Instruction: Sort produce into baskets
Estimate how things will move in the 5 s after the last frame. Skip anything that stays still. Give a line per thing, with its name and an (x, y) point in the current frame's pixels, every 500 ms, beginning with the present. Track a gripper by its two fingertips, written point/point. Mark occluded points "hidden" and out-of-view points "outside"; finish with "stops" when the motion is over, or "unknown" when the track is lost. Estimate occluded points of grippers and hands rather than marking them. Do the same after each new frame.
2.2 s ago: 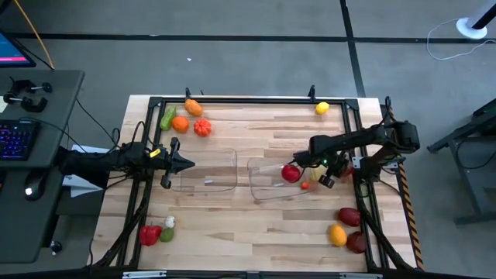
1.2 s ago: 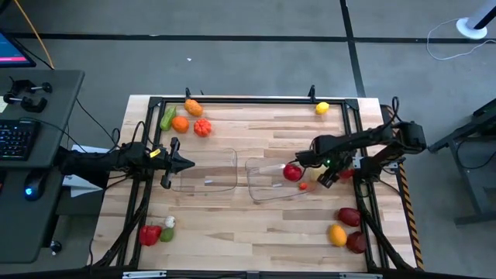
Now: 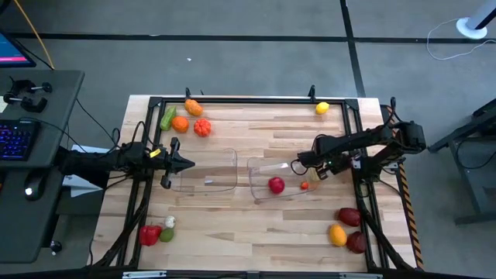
red tomato: (276, 184) (285, 180) (283, 168) (293, 169) (278, 177) (272, 177) (281, 165) (281, 169) (279, 171) (281, 168) (281, 166)
red tomato: (344, 163) (343, 156) (340, 156) (333, 159) (325, 156) (322, 151) stops
clear plastic basket: (281, 178) (276, 181) (288, 168) (283, 167) (281, 167) stops
robot's right gripper: (344, 169)/(345, 168) (343, 155)/(343, 155) (351, 144)/(351, 144) (347, 156)/(347, 156) (337, 163)/(337, 163) (332, 141)/(332, 141) (329, 124)/(330, 124) (322, 140)/(333, 140) (313, 142)/(326, 145) (319, 144)/(332, 146) (315, 147)/(328, 148)

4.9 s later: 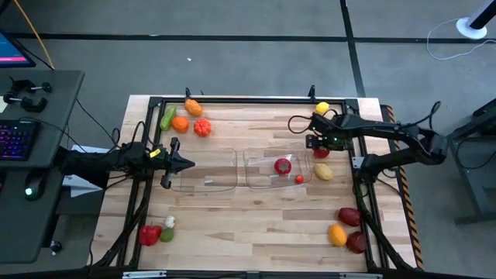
red tomato: (283, 166) (281, 164) (282, 163) (282, 164) (281, 164) (282, 164) (282, 165) (284, 173) (285, 178) stops
red tomato: (321, 150) (320, 150) (320, 150) (310, 136) (296, 138) (289, 147) (289, 155) (290, 162) stops
robot's left gripper: (195, 165)/(195, 165) (195, 165)/(195, 165) (195, 165)/(195, 165) (195, 165)/(195, 165) (195, 165)/(195, 165) (195, 165)/(195, 165) (195, 165)/(195, 165) (195, 165)/(195, 165) (195, 165)/(195, 165) (183, 140)/(183, 140) (197, 117)/(197, 117)
robot's right gripper: (315, 148)/(328, 149) (317, 150)/(330, 151) (316, 150)/(329, 152) (318, 136)/(328, 136) (290, 144)/(298, 139) (288, 150)/(296, 143) (288, 158)/(295, 150) (287, 161)/(296, 149) (286, 149)/(296, 137) (265, 136)/(276, 128) (265, 120)/(276, 115)

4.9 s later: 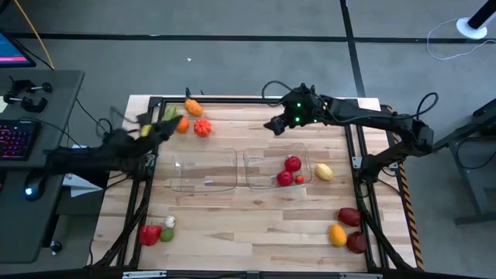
small orange-red pumpkin: (202, 128) (202, 128) (202, 128) (202, 128) (202, 128) (202, 128) (202, 129) (202, 126) (202, 131) (202, 153) (206, 164)
robot's left gripper: (186, 116)/(186, 116) (209, 114)/(214, 118) (198, 120)/(207, 127) (198, 120)/(208, 126) (203, 118)/(212, 124) (196, 121)/(209, 131) (196, 123)/(209, 132) (195, 129)/(208, 138) (204, 130)/(213, 139) (201, 149)/(210, 160) (205, 164)/(211, 180)
robot's right gripper: (265, 124)/(276, 118) (275, 120)/(284, 113) (289, 122)/(300, 111) (289, 119)/(300, 107) (288, 118)/(300, 108) (286, 117)/(298, 106) (285, 116)/(297, 105) (285, 116)/(297, 105) (287, 116)/(299, 105) (285, 121)/(297, 108) (288, 130)/(297, 116)

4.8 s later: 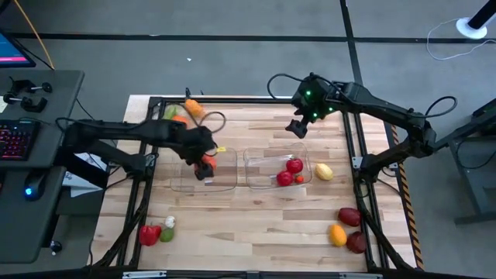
small orange-red pumpkin: (206, 164) (206, 164) (217, 157) (234, 147) (226, 153) (205, 168) (214, 165) (220, 152) (229, 170) (226, 160) (210, 158)
robot's left gripper: (204, 161)/(212, 176) (204, 161)/(210, 177) (214, 155)/(219, 171) (240, 141)/(242, 158) (235, 144)/(237, 161) (206, 165)/(207, 182) (219, 159)/(222, 175) (221, 147)/(229, 161) (234, 176)/(236, 182) (230, 156)/(236, 151) (215, 159)/(214, 174)
robot's right gripper: (286, 129)/(295, 115) (290, 130)/(300, 117) (290, 125)/(301, 113) (290, 125)/(301, 112) (290, 125)/(301, 112) (289, 125)/(300, 112) (289, 125)/(300, 112) (289, 125)/(300, 112) (289, 125)/(300, 112) (290, 125)/(300, 110) (289, 116)/(282, 98)

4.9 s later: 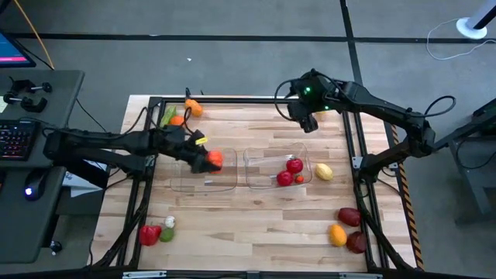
small orange-red pumpkin: (212, 160) (200, 147) (201, 152) (208, 157) (203, 160) (194, 164) (188, 167) stops
robot's left gripper: (218, 160)/(220, 170) (201, 135)/(204, 155) (208, 145)/(208, 166) (216, 146)/(216, 167) (219, 145)/(219, 167) (209, 148)/(209, 171) (208, 142)/(217, 156) (213, 139)/(223, 152) (178, 100)/(195, 109) (176, 109)/(193, 114) (171, 119)/(188, 122)
robot's right gripper: (291, 118)/(286, 98) (262, 118)/(266, 101) (214, 142)/(219, 137) (213, 155)/(222, 152) (215, 165)/(227, 162) (211, 160)/(217, 155) (258, 128)/(268, 117) (290, 113)/(305, 103) (290, 112)/(305, 102) (308, 129)/(324, 121) (284, 142)/(295, 139)

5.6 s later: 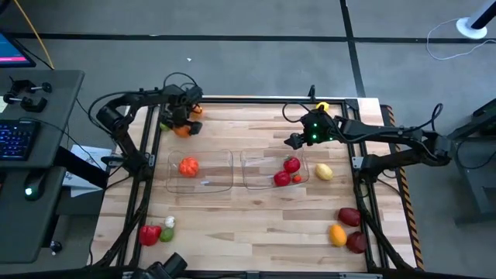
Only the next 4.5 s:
round orange: (182, 129) (188, 123) (232, 124) (253, 157) (258, 164) (267, 169) (269, 167) stops
robot's left gripper: (172, 130)/(189, 136) (183, 123)/(196, 128) (237, 123)/(243, 132) (260, 149)/(261, 167) (261, 155)/(261, 174) (241, 142)/(245, 160) (205, 106)/(205, 107) (194, 102)/(203, 106) (188, 98)/(200, 107) (194, 98)/(195, 112)
robot's right gripper: (284, 142)/(296, 138) (281, 138)/(291, 134) (286, 122)/(293, 113) (290, 122)/(299, 114) (290, 121)/(299, 114) (288, 121)/(298, 114) (283, 114)/(295, 107) (271, 122)/(282, 116) stops

